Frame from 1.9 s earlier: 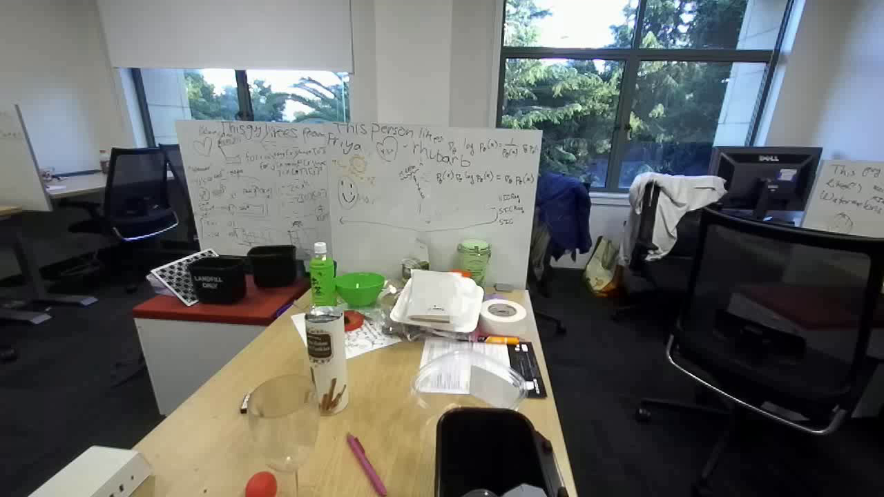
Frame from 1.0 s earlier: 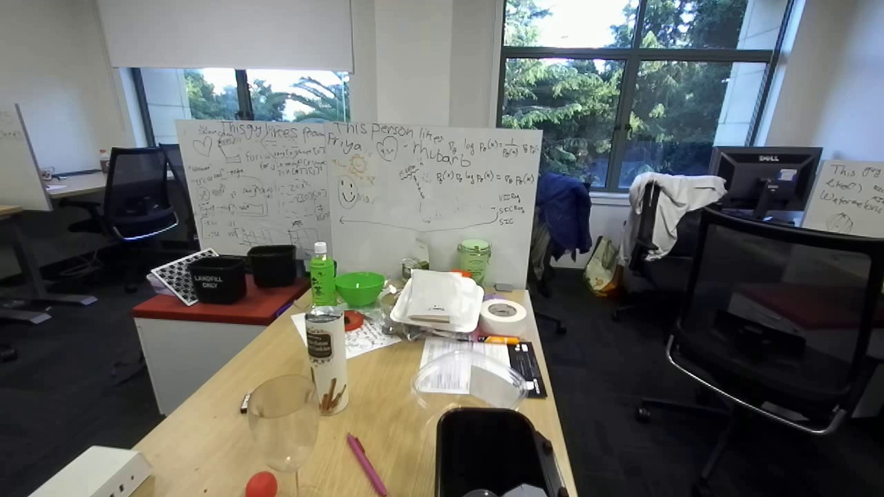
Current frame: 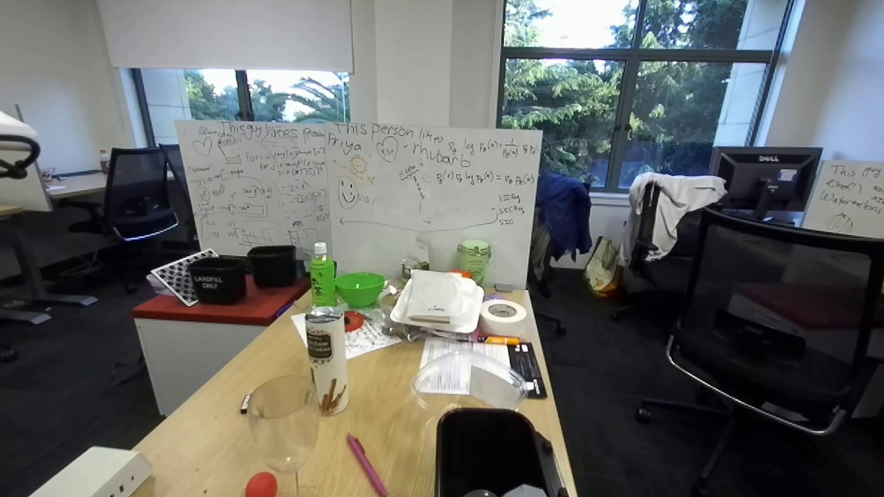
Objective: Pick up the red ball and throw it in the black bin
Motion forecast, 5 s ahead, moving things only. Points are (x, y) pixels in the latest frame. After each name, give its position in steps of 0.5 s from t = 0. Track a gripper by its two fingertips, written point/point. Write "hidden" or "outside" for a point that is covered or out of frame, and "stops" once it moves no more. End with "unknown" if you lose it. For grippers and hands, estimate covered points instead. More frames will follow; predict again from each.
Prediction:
gripper: outside (95, 375)/(132, 334) (153, 412)/(196, 368) (153, 413)/(197, 368) (176, 451)/(218, 405) (206, 471)/(245, 426) (210, 487)/(251, 442) (226, 496)/(265, 451) outside/(273, 455) outside/(277, 461) outside/(273, 478)

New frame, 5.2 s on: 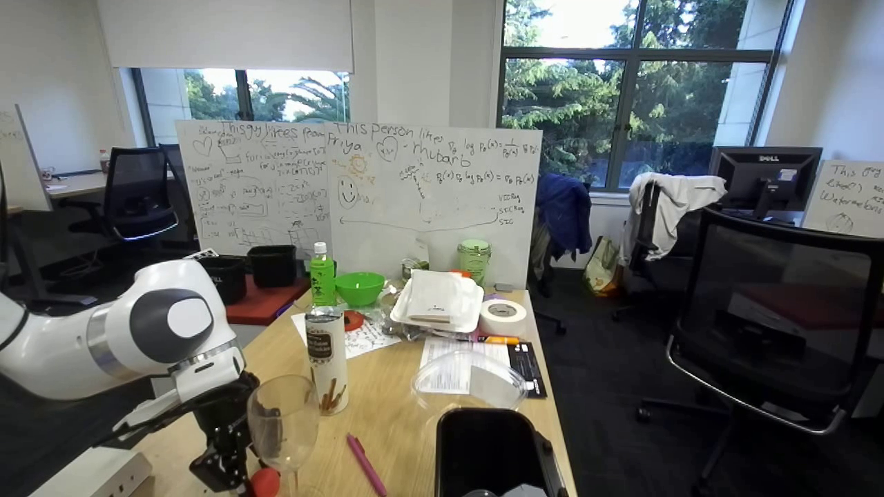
red ball: (264, 483) (249, 450) (261, 383) (299, 331) (342, 362) (385, 394) (395, 415) (405, 412) (452, 407) (488, 437) (495, 454)
gripper: outside/(272, 478) (238, 465)/(256, 443) (250, 395)/(267, 372) (292, 342)/(306, 317) (364, 300)/(377, 274) (379, 404)/(399, 374) (384, 430)/(406, 400) (393, 427)/(414, 397) (445, 419)/(467, 389) (479, 449)/(504, 419) (475, 458)/(526, 404)

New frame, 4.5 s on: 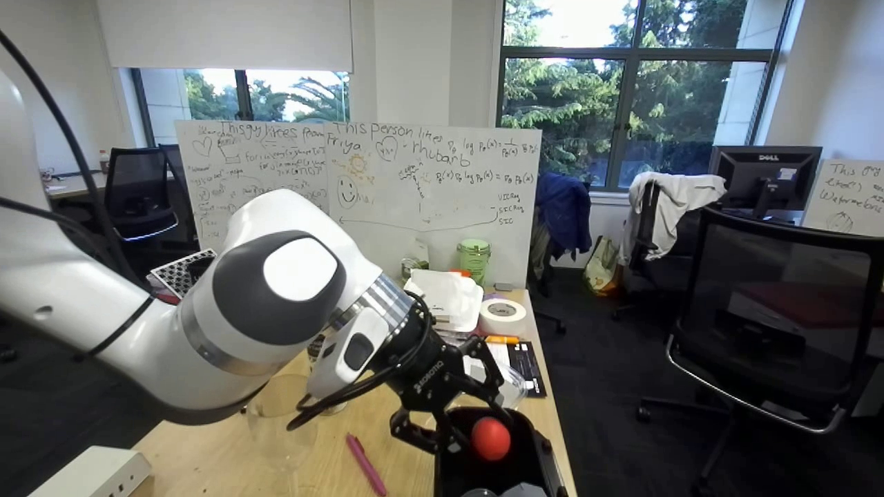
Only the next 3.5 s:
red ball: (490, 439) (496, 455) (501, 471) (504, 482) stops
gripper: (479, 450)/(506, 419) (475, 458)/(527, 404) (474, 470)/(527, 414) (456, 469)/(513, 411) (413, 487)/(473, 425) outside/(424, 460) outside outside

